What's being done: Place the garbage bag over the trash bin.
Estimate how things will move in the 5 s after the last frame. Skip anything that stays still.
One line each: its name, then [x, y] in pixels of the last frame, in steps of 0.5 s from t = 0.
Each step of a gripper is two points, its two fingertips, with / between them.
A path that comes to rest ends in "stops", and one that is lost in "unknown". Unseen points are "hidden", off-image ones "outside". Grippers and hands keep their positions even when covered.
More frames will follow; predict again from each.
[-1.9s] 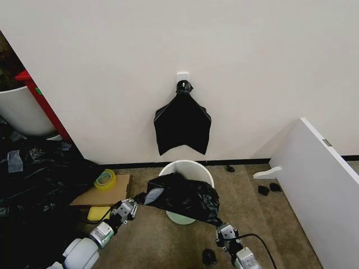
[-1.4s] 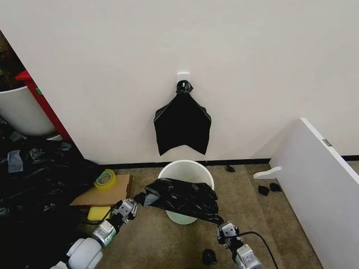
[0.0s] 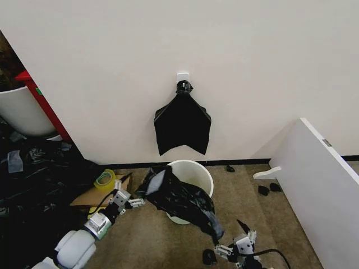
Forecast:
white trash bin: [186, 191] [186, 191] [186, 191] [186, 191] [186, 191] [185, 188] [189, 192] [192, 196] [196, 200] stops
robot's left gripper: [132, 175]/[149, 189] [131, 178]/[139, 200] [126, 174]/[126, 197] [121, 149]/[130, 169] [95, 134]/[113, 148] [97, 137]/[115, 148] [95, 140]/[114, 149] [96, 141]/[116, 152] [90, 146]/[110, 157] [95, 148]/[115, 157] [102, 149]/[121, 159]
robot's right gripper: [234, 221]/[211, 231] [220, 202]/[198, 218] [227, 183]/[204, 192] [218, 164]/[200, 171] [205, 160]/[195, 167] [201, 166]/[198, 167] [210, 185]/[209, 185] [223, 201]/[220, 200] [223, 191]/[208, 190] [189, 191]/[172, 194] [177, 196]/[171, 197]

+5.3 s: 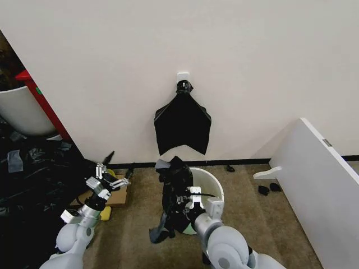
black garbage bag: [176, 198] [176, 198] [177, 198] [177, 197] [177, 197] [174, 198] [170, 189] [181, 177] [178, 173] [176, 184] [176, 184]
robot's left gripper: [114, 154]/[133, 165] [138, 173]/[154, 179] [151, 188]/[169, 191] [155, 182]/[174, 183] [160, 181]/[178, 183] [167, 184]/[177, 185] [155, 180]/[155, 180] [160, 178]/[161, 178] [151, 157]/[151, 157] [157, 167]/[157, 167] [153, 172]/[153, 172]
robot's right gripper: [174, 192]/[174, 192] [178, 190]/[178, 190] [180, 190]/[180, 190] [181, 195]/[181, 195] [183, 192]/[183, 192] [184, 193]/[184, 193] [190, 184]/[190, 184] [211, 162]/[211, 162] [213, 180]/[213, 180] [204, 174]/[204, 174] [202, 178]/[202, 178]

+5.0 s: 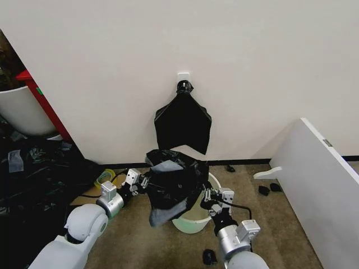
black garbage bag: [176, 184] [181, 191] [184, 192] [187, 194] [186, 194] [184, 194] [184, 193] [186, 191] [189, 190] [184, 173] [172, 166]
white trash bin: [194, 200] [194, 200] [194, 200] [193, 200] [193, 200] [194, 200] [194, 203] [192, 210] [190, 217] [182, 201] [171, 176]
robot's left gripper: [153, 172]/[154, 172] [163, 178]/[163, 179] [171, 182]/[171, 182] [171, 183]/[179, 189] [168, 174]/[184, 185] [160, 177]/[176, 187] [170, 182]/[179, 188] [171, 187]/[172, 187] [169, 186]/[169, 187] [163, 166]/[163, 167] [145, 145]/[146, 145]
robot's right gripper: [202, 178]/[202, 178] [205, 182]/[205, 182] [207, 187]/[207, 187] [208, 185]/[208, 185] [207, 185]/[207, 185] [204, 187]/[204, 187] [203, 188]/[203, 188] [206, 190]/[205, 190] [208, 173]/[208, 173] [219, 170]/[219, 170] [201, 188]/[201, 188]

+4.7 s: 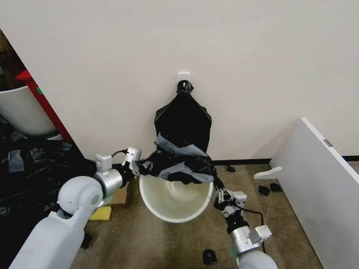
black garbage bag: [180, 163] [167, 168] [171, 166] [184, 187] [188, 192] [187, 194] [185, 193] [184, 188] [182, 173] [180, 159] [187, 160]
white trash bin: [176, 188] [168, 168] [170, 168] [184, 187] [188, 192] [187, 192] [184, 194] [180, 191] [180, 175] [179, 160] [186, 160]
robot's left gripper: [158, 157]/[159, 157] [144, 143]/[144, 143] [145, 144]/[146, 144] [155, 155]/[156, 155] [168, 166]/[169, 167] [167, 167]/[167, 167] [168, 168]/[169, 168] [167, 162]/[167, 163] [165, 151]/[165, 151] [152, 148]/[152, 148] [159, 154]/[159, 154]
robot's right gripper: [215, 177]/[215, 177] [194, 197]/[194, 197] [210, 196]/[207, 200] [246, 167]/[230, 181] [209, 179]/[198, 194] [209, 178]/[207, 181] [201, 171]/[201, 171] [226, 160]/[226, 160] [223, 170]/[222, 171] [232, 178]/[222, 183] [201, 193]/[187, 209]

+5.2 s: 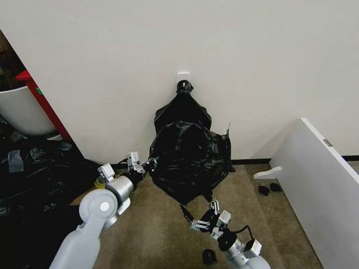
black garbage bag: [190, 160] [189, 160] [192, 160] [194, 160] [184, 163] [191, 169] [197, 176] [204, 183] [200, 181] [197, 179] [197, 178]
white trash bin: [188, 160] [188, 160] [192, 161] [196, 161] [185, 163] [191, 169] [197, 175] [203, 181] [200, 179] [197, 176] [197, 176]
robot's left gripper: [160, 155]/[161, 155] [161, 155]/[161, 155] [161, 154]/[162, 154] [164, 156]/[164, 156] [155, 155]/[155, 155] [154, 159]/[155, 159] [173, 167]/[174, 167] [177, 170]/[177, 170] [175, 170]/[175, 170] [170, 167]/[171, 167] [171, 165]/[171, 165]
robot's right gripper: [198, 191]/[183, 207] [191, 193]/[183, 200] [190, 199]/[190, 199] [211, 192]/[210, 192] [258, 175]/[245, 175] [217, 163]/[212, 164] [194, 175]/[194, 175] [203, 168]/[203, 168] [210, 161]/[210, 161] [193, 178]/[193, 178] [197, 168]/[197, 168]

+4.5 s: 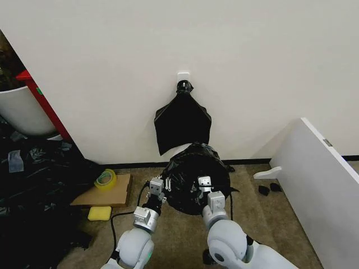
black garbage bag: [197, 179] [197, 179] [198, 178] [199, 178] [201, 180] [200, 179] [199, 177] [189, 175] [172, 170] [150, 159] [147, 162]
white trash bin: [197, 177] [197, 176] [197, 175] [199, 173] [200, 174] [199, 174] [198, 173] [188, 173] [172, 170] [154, 161] [152, 163]
robot's left gripper: [170, 167]/[170, 167] [171, 166]/[171, 166] [169, 164]/[169, 164] [171, 163]/[172, 163] [173, 164]/[173, 165] [169, 161]/[169, 161] [168, 162]/[168, 162] [159, 162]/[159, 162] [147, 166]/[147, 166] [126, 170]/[127, 169] [124, 172]/[125, 171]
robot's right gripper: [194, 176]/[194, 176] [196, 170]/[196, 170] [189, 166]/[189, 166] [192, 174]/[192, 174] [192, 167]/[192, 167] [196, 177]/[196, 177] [208, 173]/[208, 174] [191, 169]/[189, 169] [178, 170]/[166, 183] [200, 173]/[178, 187] [202, 173]/[182, 185]

